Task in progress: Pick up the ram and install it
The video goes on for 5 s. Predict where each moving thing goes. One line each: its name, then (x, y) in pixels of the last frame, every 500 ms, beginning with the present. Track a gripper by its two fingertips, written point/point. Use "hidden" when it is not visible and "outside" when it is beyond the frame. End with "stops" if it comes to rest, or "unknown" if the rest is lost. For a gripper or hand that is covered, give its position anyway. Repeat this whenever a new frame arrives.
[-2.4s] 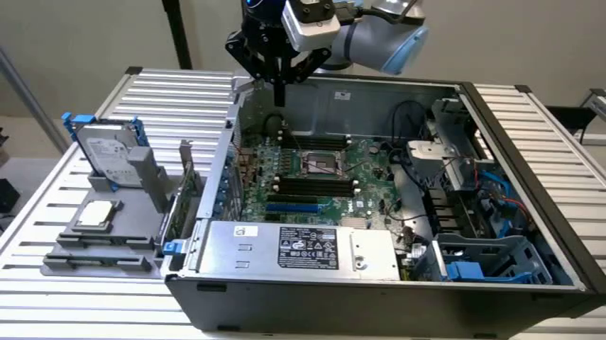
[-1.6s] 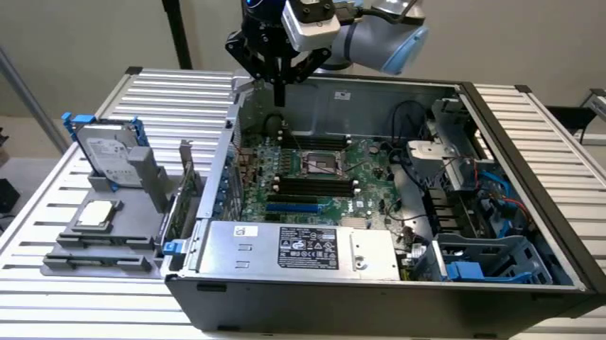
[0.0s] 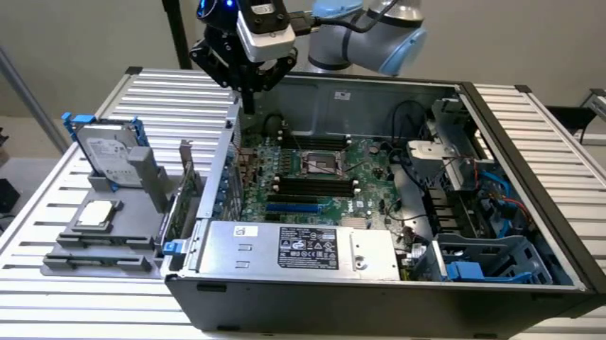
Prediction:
gripper: (248, 110)/(248, 110) (233, 114)/(232, 114) (217, 118)/(216, 118) (202, 122)/(201, 122) (187, 127)/(186, 127) (171, 132)/(171, 132) (158, 137)/(158, 137) (145, 143)/(145, 143) (131, 149)/(131, 149) (117, 155)/(117, 155) (102, 161)/(102, 161)

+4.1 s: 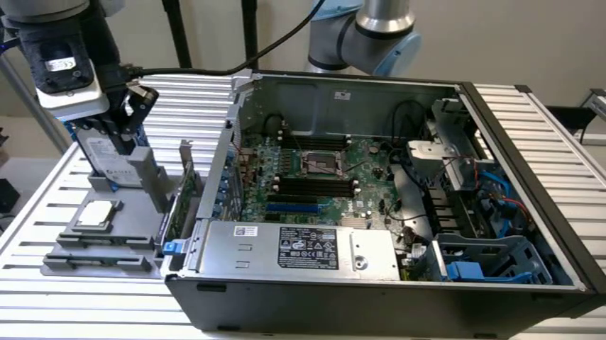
gripper: (129, 150)/(128, 150) (114, 156)/(114, 156) (99, 162)/(99, 162) (84, 169)/(83, 169) (71, 175)/(70, 175) (62, 181)/(61, 181) (56, 186)/(55, 186) (54, 190)/(53, 190) stops

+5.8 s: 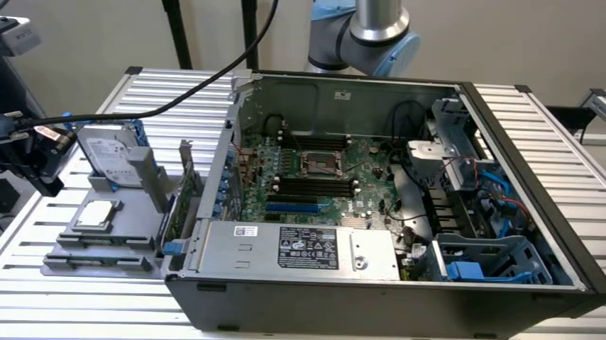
gripper: (54, 191)/(53, 191) (54, 191)/(53, 191) (54, 192)/(54, 192) (55, 192)/(54, 192) (55, 193)/(55, 193) (57, 195)/(56, 195) (58, 197)/(58, 197) (60, 199)/(59, 199) (61, 201)/(60, 201) stops

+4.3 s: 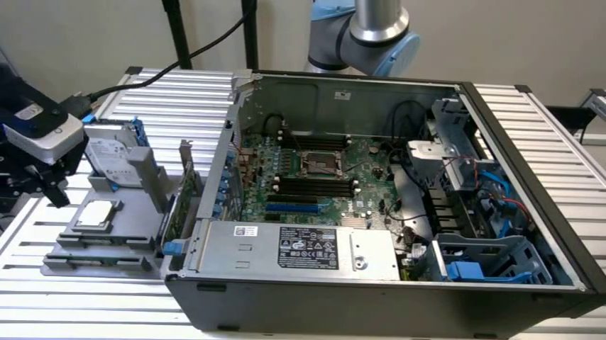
gripper: (62, 202)/(61, 202) (63, 204)/(63, 204) (64, 206)/(64, 206) (66, 208)/(65, 208) (67, 210)/(67, 210) (69, 211)/(68, 212) (70, 213)/(70, 214) (71, 215)/(71, 216) (73, 217)/(73, 218) (75, 220)/(75, 220) (74, 226)/(74, 227)

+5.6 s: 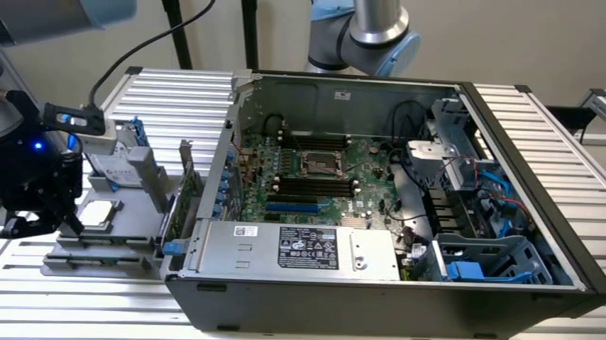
gripper: (74, 232)/(73, 232) (75, 231)/(72, 234) (78, 225)/(68, 241) (81, 229)/(70, 246) (83, 233)/(73, 250) (86, 236)/(76, 253) (89, 240)/(80, 257) (92, 243)/(83, 260) (94, 246)/(86, 263) (97, 249)/(88, 266) (99, 252)/(91, 269)

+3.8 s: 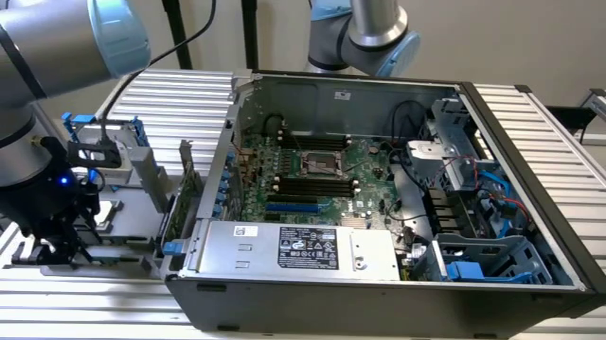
gripper: (93, 245)/(84, 262) (96, 248)/(87, 265) (98, 251)/(90, 267) (101, 254)/(93, 270) (102, 254)/(93, 270) (102, 254)/(94, 269) (101, 256)/(96, 266) (102, 256)/(96, 267) (101, 258)/(98, 265) stops

